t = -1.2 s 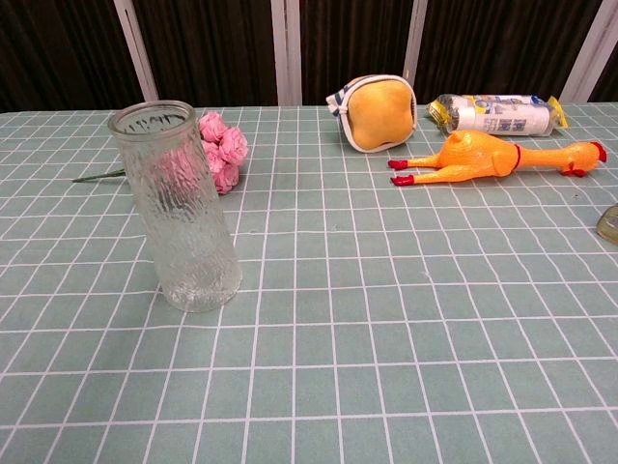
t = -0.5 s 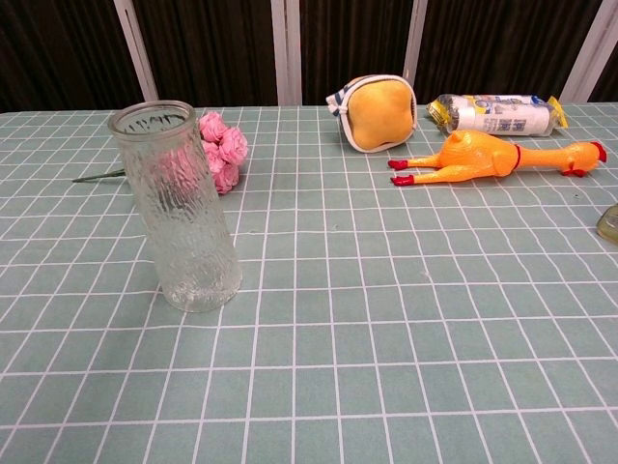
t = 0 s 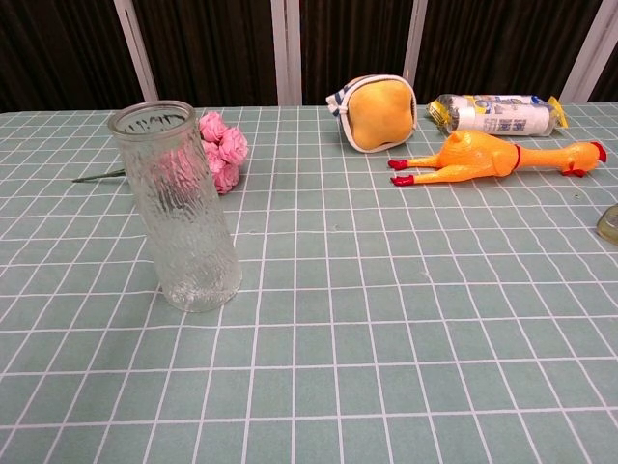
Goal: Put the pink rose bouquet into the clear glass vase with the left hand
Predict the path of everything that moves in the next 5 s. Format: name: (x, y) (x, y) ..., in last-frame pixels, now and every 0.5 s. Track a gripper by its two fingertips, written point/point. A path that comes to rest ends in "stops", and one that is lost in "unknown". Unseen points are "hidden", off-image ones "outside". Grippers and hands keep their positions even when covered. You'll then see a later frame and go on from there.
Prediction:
pink rose bouquet: (182, 159) (182, 159) (182, 159) (182, 159) (182, 159) (182, 159) (182, 162) (179, 162) (129, 85) (91, 19) (124, 3)
black two-finger gripper: outside outside outside (75, 165)/(106, 98) (138, 181)/(169, 115) (166, 187)/(190, 121) (181, 189)/(199, 128) (183, 176)/(193, 144) (142, 99)/(148, 75) outside outside

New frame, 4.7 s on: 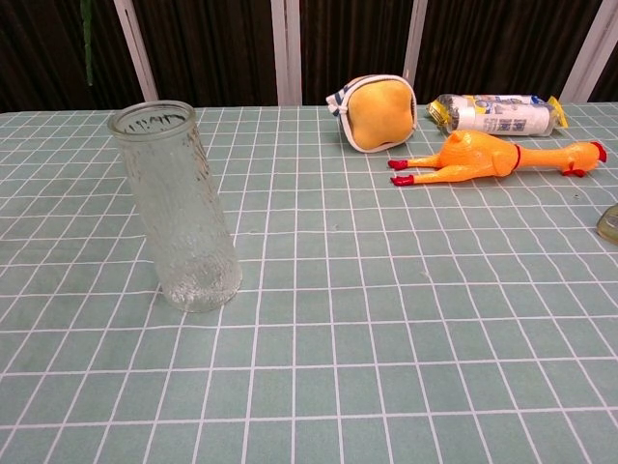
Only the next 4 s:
pink rose bouquet: (85, 5) (133, 2) (119, 4) (107, 5) (124, 26) (168, 63) (160, 60) stops

